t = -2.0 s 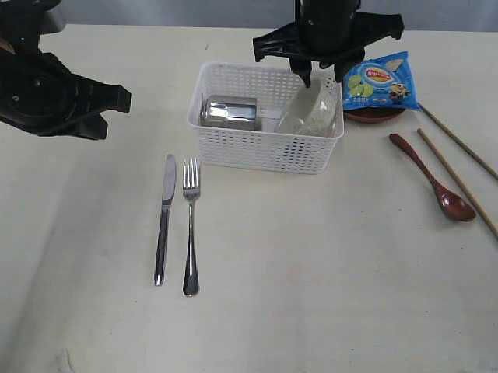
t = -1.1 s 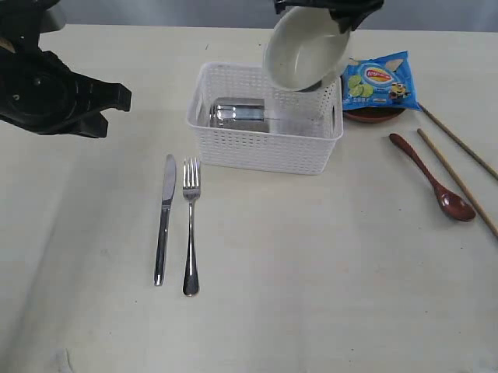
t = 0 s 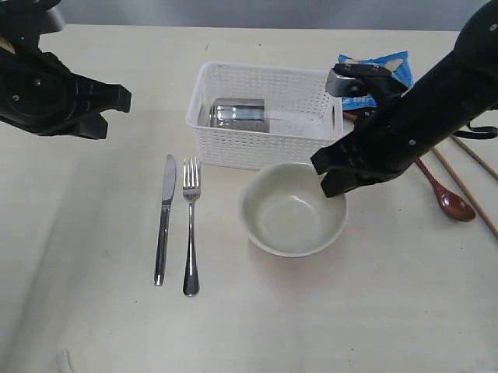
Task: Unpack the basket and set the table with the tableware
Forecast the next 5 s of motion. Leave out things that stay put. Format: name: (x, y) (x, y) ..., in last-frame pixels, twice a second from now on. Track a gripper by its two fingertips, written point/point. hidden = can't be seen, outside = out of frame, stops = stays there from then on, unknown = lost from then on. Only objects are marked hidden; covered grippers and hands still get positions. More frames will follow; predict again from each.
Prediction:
steel cup: (239, 115) (239, 115) (239, 115) (239, 115) (239, 115) (239, 115) (239, 114) (241, 112) (250, 109) (228, 77) (189, 37)
robot's left gripper: (105, 134)/(105, 134) (106, 136)/(106, 136) (106, 136)/(106, 136) (106, 136)/(106, 136) (106, 136)/(106, 136) (106, 135)/(106, 135) (106, 135)/(106, 135) (106, 135)/(106, 135) (107, 134)/(107, 134) (107, 134)/(107, 134) (89, 135)/(89, 135)
robot's right gripper: (329, 190)/(331, 190) (319, 201)/(322, 200) (308, 205)/(334, 201) (315, 132)/(341, 124) (293, 68)/(318, 70) (252, 91)/(274, 98) (250, 99)/(271, 106) (246, 106)/(267, 115) (246, 95)/(250, 97) (267, 36)/(270, 36) (176, 36)/(178, 33)

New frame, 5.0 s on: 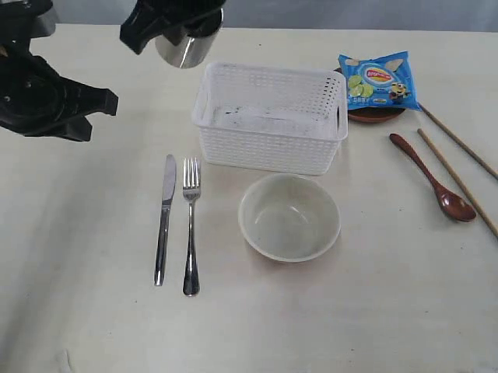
steel cup: (189, 37) (175, 77) (176, 96) (187, 103) (196, 108) (188, 109) (184, 114) stops
white plastic basket: (269, 118) (269, 118) (277, 119) (290, 120) (300, 121) stops
robot's left gripper: (89, 135)/(89, 135) (21, 139)/(21, 139) outside (12, 138)/(12, 138) (18, 138)/(18, 138) (19, 137)/(19, 137) (22, 137)/(22, 137) (22, 136)/(22, 136) (23, 135)/(23, 135) (27, 135)/(27, 135) (49, 141)/(49, 141)
robot's right gripper: (176, 36)/(178, 33) (148, 76)/(150, 73) (163, 115)/(165, 113) (185, 108)/(187, 105) (182, 124)/(184, 122) (177, 119)/(178, 116) (171, 126)/(173, 122) (171, 129)/(180, 111) (176, 118)/(186, 101) outside (345, 92)/(345, 92)

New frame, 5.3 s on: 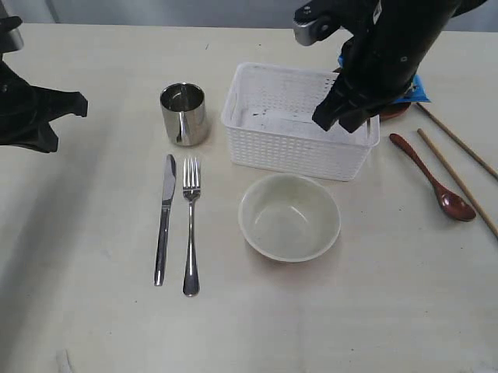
white plastic basket: (300, 121) (300, 121) (300, 117) (311, 109) (319, 72) (365, 48) (439, 44) (467, 49) (447, 50) (394, 52) (353, 58)
blue chip bag: (383, 77) (383, 77) (384, 76) (386, 75) (386, 75) (386, 75) (386, 75) (386, 75) (375, 77) (330, 87) (291, 98)
brown wooden plate: (370, 91) (370, 91) (371, 90) (372, 88) (372, 87) (372, 87) (372, 87) (372, 87) (367, 89) (329, 99) (292, 111)
robot's right gripper: (347, 126)/(347, 126) (328, 144)/(348, 120) (313, 144)/(330, 124) (312, 133)/(313, 132) (302, 90)/(304, 89) (349, 37)/(350, 36) (453, 27)/(456, 26) (444, 56)/(446, 55) (420, 63)/(421, 62) (368, 64)/(370, 63) (318, 70)/(320, 69)

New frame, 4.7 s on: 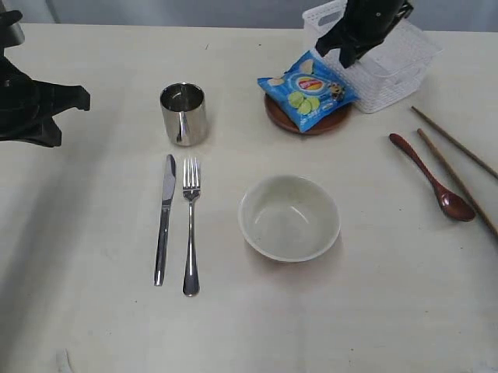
white plastic basket: (372, 56) (340, 59) (377, 57) (402, 54) stops
blue chip bag: (308, 92) (279, 101) stops
brown wooden plate: (308, 106) (281, 115) stops
robot's left gripper: (56, 140)/(56, 140) (56, 140)/(56, 140) (56, 140)/(56, 140) (56, 140)/(56, 140) (56, 140)/(56, 140) (56, 140)/(56, 140) (57, 140)/(57, 140) (57, 140)/(57, 140) (68, 144)/(68, 144) stops
robot's right gripper: (345, 66)/(346, 66) (312, 72)/(314, 71) (327, 68)/(329, 67) (366, 57)/(368, 56) (364, 52)/(366, 52) (353, 53)/(375, 53) outside (450, 128)/(450, 128) (409, 147)/(436, 137) (402, 144)/(423, 140) (405, 152)/(425, 148)

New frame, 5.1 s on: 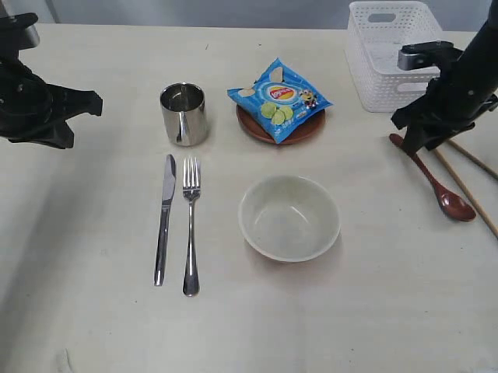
red-brown wooden spoon: (433, 180) (418, 166) (398, 149) (323, 140) (272, 171) (270, 189) (270, 194) (270, 199) stops
robot's right gripper: (405, 152)/(425, 147) (405, 167)/(419, 164) (377, 151)/(384, 147) (277, 128)/(284, 121) (241, 160)/(248, 154) (246, 177)/(252, 170) (241, 185)/(261, 166) (337, 70)/(353, 60) (426, 116)/(430, 115) (452, 180)/(475, 177) (451, 181)/(474, 177)

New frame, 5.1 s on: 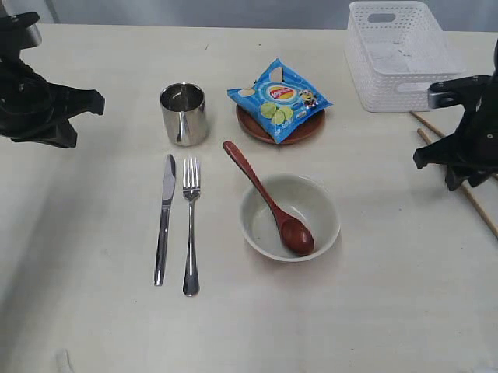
wooden chopstick: (463, 189) (463, 189) (458, 194) (405, 195) (352, 197) (315, 203) (300, 215) (289, 227) (284, 225) stops
robot's right gripper: (450, 186)/(472, 182) (452, 191)/(473, 187) (448, 196)/(453, 195) (428, 193)/(431, 193) (367, 160)/(371, 159) (306, 192)/(311, 191) (294, 204)/(299, 204) (282, 217)/(286, 216) (269, 213)/(293, 212) (290, 169)/(317, 169) (450, 127)/(451, 127)

